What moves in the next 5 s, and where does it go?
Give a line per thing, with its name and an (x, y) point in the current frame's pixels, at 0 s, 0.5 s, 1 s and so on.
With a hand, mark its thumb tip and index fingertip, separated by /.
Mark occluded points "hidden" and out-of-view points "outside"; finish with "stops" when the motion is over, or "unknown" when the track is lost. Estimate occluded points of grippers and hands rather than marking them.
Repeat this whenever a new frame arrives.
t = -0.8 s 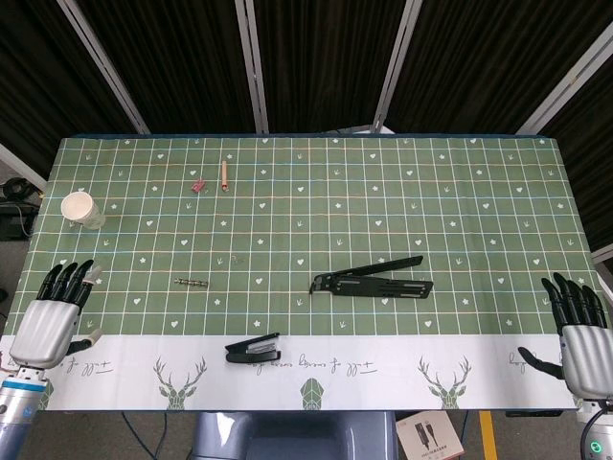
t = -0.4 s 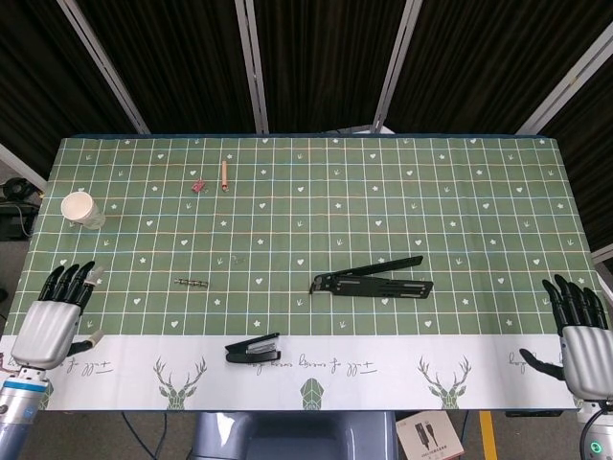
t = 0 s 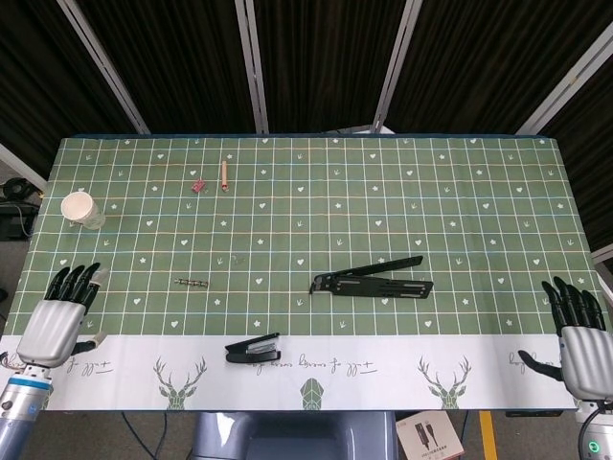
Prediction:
small metal spiral rod: (192, 283) (192, 283) (192, 283) (192, 283) (192, 283) (192, 283) (192, 283) (191, 277) (191, 255) hidden hidden
left robot hand: (105, 333)/(107, 270) (125, 295)/(126, 267) (155, 276)/(158, 253) (164, 277)/(166, 260) (171, 279)/(173, 265) (172, 280)/(174, 267) (176, 284)/(179, 271) (177, 279)/(179, 267) (184, 257)/(188, 248) (205, 255)/(210, 245) (219, 258)/(224, 247)
right robot hand: (518, 352)/(543, 282) (520, 353)/(546, 283) (528, 353)/(558, 284) stops

